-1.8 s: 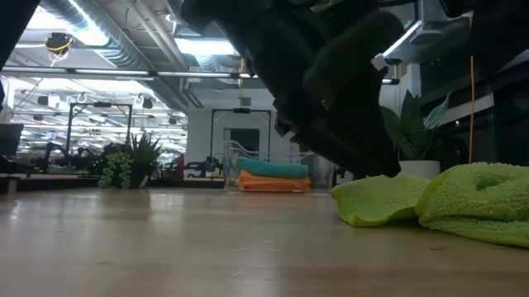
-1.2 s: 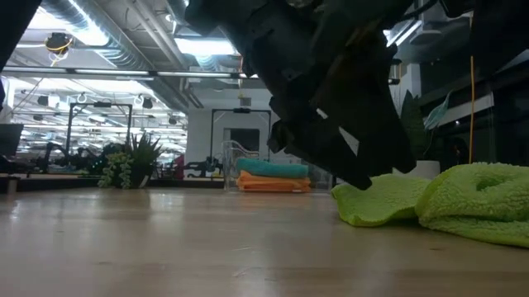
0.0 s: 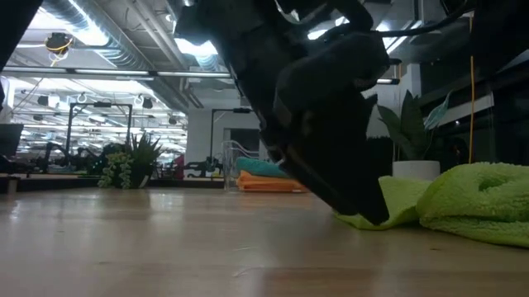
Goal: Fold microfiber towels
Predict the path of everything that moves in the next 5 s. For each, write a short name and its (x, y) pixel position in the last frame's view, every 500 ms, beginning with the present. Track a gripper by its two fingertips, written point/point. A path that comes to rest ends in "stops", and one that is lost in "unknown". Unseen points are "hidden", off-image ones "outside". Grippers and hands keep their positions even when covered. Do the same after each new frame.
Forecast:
green microfiber towel: (459, 204) (459, 204) (447, 201) (435, 198) (396, 185) (368, 180) (292, 169) (275, 166) (275, 166) (274, 166) (272, 160)
robot's left gripper: (354, 212)/(379, 218) (370, 184)/(397, 180) (361, 230)/(382, 245) (358, 228)/(359, 228) (299, 77)/(299, 77) (256, 85)/(256, 85) (222, 49)/(222, 49) stops
robot's right gripper: (479, 54)/(490, 75) (480, 55)/(491, 75) (479, 54)/(490, 75) (479, 54)/(490, 74) (451, 22)/(454, 54) (372, 35)/(364, 73) (387, 120)/(375, 132) (406, 193)/(396, 189) (440, 223)/(437, 216) (412, 210)/(413, 207) (405, 209)/(407, 207)

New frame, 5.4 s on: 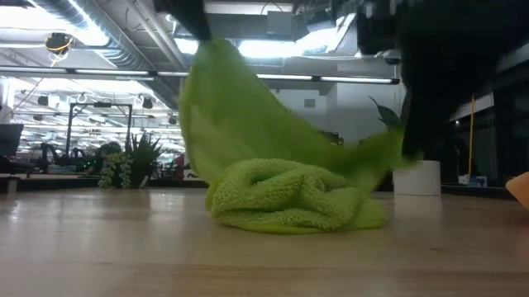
green microfiber towel: (271, 155) (239, 71) (186, 45) (236, 125) (174, 173) (169, 176) (160, 186) (161, 202) (169, 209) stops
robot's left gripper: (207, 38)/(207, 38) outside outside outside (92, 97)/(92, 97) (70, 86)/(70, 86) outside outside outside outside outside
robot's right gripper: (410, 161)/(410, 161) outside outside outside (285, 124)/(285, 124) (295, 114)/(295, 114) (341, 170)/(341, 170) (354, 181)/(348, 178) (467, 155)/(429, 160) (358, 21)/(351, 50) (231, 85)/(244, 106)

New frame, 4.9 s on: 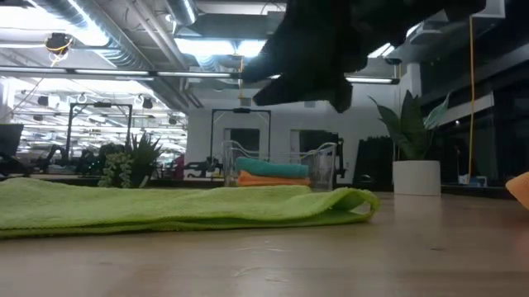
green microfiber towel: (169, 209) (169, 209) (153, 199) (155, 200) (157, 200) (173, 207) (193, 214) (213, 222) (217, 224) stops
robot's right gripper: (244, 70)/(255, 94) (264, 193)/(274, 193) (228, 197)/(238, 193) (130, 85)/(146, 96) (11, 210)/(58, 212) outside outside outside outside outside outside

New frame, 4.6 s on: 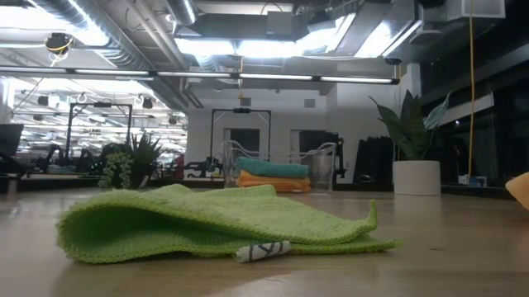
green microfiber towel: (217, 224) (217, 224) (217, 224) (217, 224) (217, 224) (216, 224) (215, 225) (220, 225) (227, 225) (226, 187) (223, 140)
robot's left gripper: outside outside outside (173, 7)/outside (161, 174)/(108, 176) (150, 182)/(109, 197) (125, 212)/(74, 244) (114, 241)/(54, 286) (104, 260)/(90, 276) outside outside
robot's right gripper: outside outside outside outside/(387, 86) (411, 212)/(346, 210) (389, 209)/(312, 191) (415, 271)/(336, 232) (409, 283)/(350, 246) (377, 294)/(354, 274) (434, 245)/(432, 245) outside

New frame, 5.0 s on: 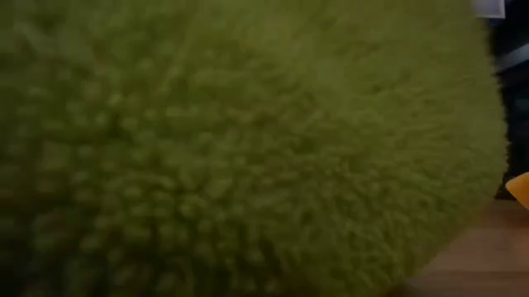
green microfiber towel: (223, 140) (184, 170) (152, 197) (147, 212) (142, 226) (141, 229) (138, 221) (132, 201) (146, 200) stops
robot's right gripper: outside (270, 66)/(270, 67) (238, 124)/(238, 124) (229, 125)/(233, 134) (284, 66)/(268, 106) (198, 11)/(185, 68) (82, 250)/(103, 240) (132, 210)/(148, 212) (196, 64)/(204, 85) (229, 29)/(235, 53) (237, 39)/(242, 61)

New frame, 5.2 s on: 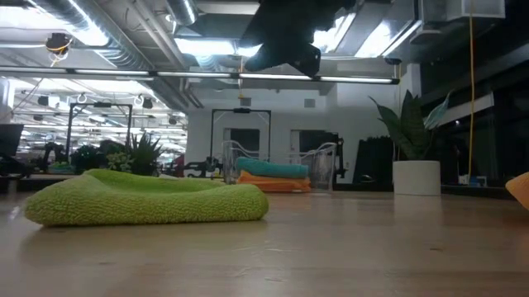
robot's left gripper: outside (34, 53)/(7, 37) (79, 83)/(40, 56) (105, 104)/(68, 81) (69, 180)/(0, 176) (81, 209)/(29, 219) (95, 166)/(46, 167) (97, 196)/(55, 211) (83, 235)/(46, 263) (66, 245)/(57, 253) (6, 252)/(6, 252)
robot's right gripper: (243, 47)/(248, 68) (250, 53)/(253, 73) (245, 30)/(244, 69) (235, 130)/(227, 152) (235, 198)/(228, 197) (239, 201)/(232, 198) (236, 184)/(229, 182) (252, 231)/(240, 217) (254, 235)/(243, 222) (253, 231)/(250, 226) (269, 233)/(268, 233)

